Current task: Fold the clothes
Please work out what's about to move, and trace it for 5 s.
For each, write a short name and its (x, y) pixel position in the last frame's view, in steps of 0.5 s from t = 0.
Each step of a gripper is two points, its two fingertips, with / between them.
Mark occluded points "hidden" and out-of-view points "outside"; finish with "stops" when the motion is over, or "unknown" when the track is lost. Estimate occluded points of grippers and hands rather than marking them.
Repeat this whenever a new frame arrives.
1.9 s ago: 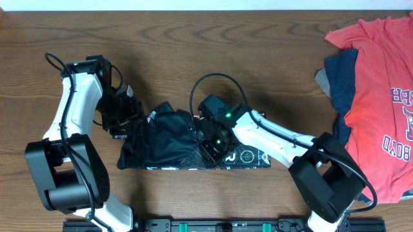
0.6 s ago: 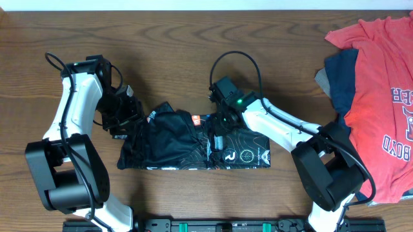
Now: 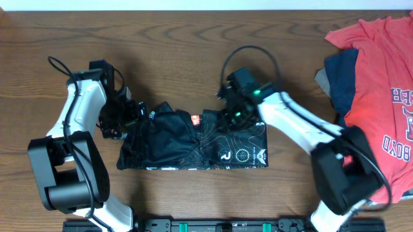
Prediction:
black printed shirt: (195, 140) (195, 140) (195, 140) (195, 140) (195, 140) (195, 141) (195, 141) (195, 141) (195, 139) (175, 136) (175, 135)
robot's left gripper: (123, 136)/(149, 126) (132, 114)/(157, 105) (172, 111)/(189, 109) (187, 116)/(188, 116) (208, 136)/(208, 136) (181, 131)/(202, 130) (119, 134)/(147, 123) (128, 150)/(148, 142) (139, 143)/(140, 142) (102, 124)/(102, 123) (162, 121)/(163, 121)
robot's right gripper: (219, 127)/(232, 124) (228, 121)/(241, 118) (233, 125)/(245, 123) (236, 126)/(248, 124) (246, 123)/(258, 122) (248, 125)/(260, 124) (248, 126)/(260, 125) (248, 127)/(261, 126) (248, 127)/(261, 126) (256, 124)/(269, 124) (263, 122)/(275, 123)

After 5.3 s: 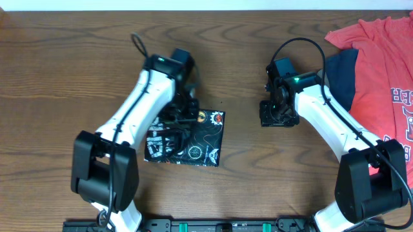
black printed shirt: (185, 137) (186, 137) (186, 136) (186, 136) (198, 138) (201, 140) (201, 140) (193, 130) (148, 110) (86, 101) (86, 101)
robot's left gripper: (188, 130)/(189, 130) (196, 134)/(209, 134) (149, 99)/(163, 95) (145, 111)/(158, 106) (147, 118)/(160, 113) (160, 114)/(179, 108) (163, 123)/(183, 120) (178, 122)/(179, 122) (103, 100)/(103, 100) (51, 135)/(55, 110) (98, 88)/(114, 67)
robot's right gripper: (263, 123)/(276, 123) (262, 123)/(276, 123) (217, 128)/(231, 122) (188, 153)/(200, 143) (232, 148)/(242, 145) (230, 147)/(243, 144) (231, 148)/(243, 145) (237, 145)/(250, 144) (260, 131)/(274, 131) (264, 129)/(280, 130) (260, 104)/(288, 110)

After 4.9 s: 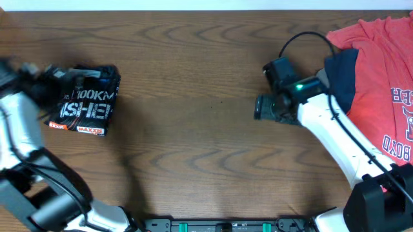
robot's left gripper: (71, 96)/(82, 72) (152, 130)/(182, 124) (143, 136)/(177, 135) (124, 144)/(160, 144) (123, 145)/(158, 144) (123, 145)/(158, 144) (123, 145)/(158, 144) (123, 145)/(158, 144) (123, 145)/(158, 145) (101, 157)/(134, 146) (99, 138)/(128, 127)
robot's right gripper: (259, 110)/(286, 114) (277, 123)/(308, 131) (281, 121)/(314, 127) (305, 148)/(341, 155) (307, 163)/(343, 171) (308, 137)/(341, 141) (295, 130)/(328, 128) stops

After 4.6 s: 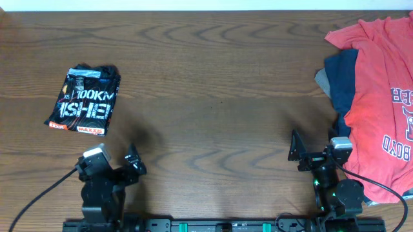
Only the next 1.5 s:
robot's left gripper: (100, 154)/(132, 143) (99, 138)/(128, 127) stops

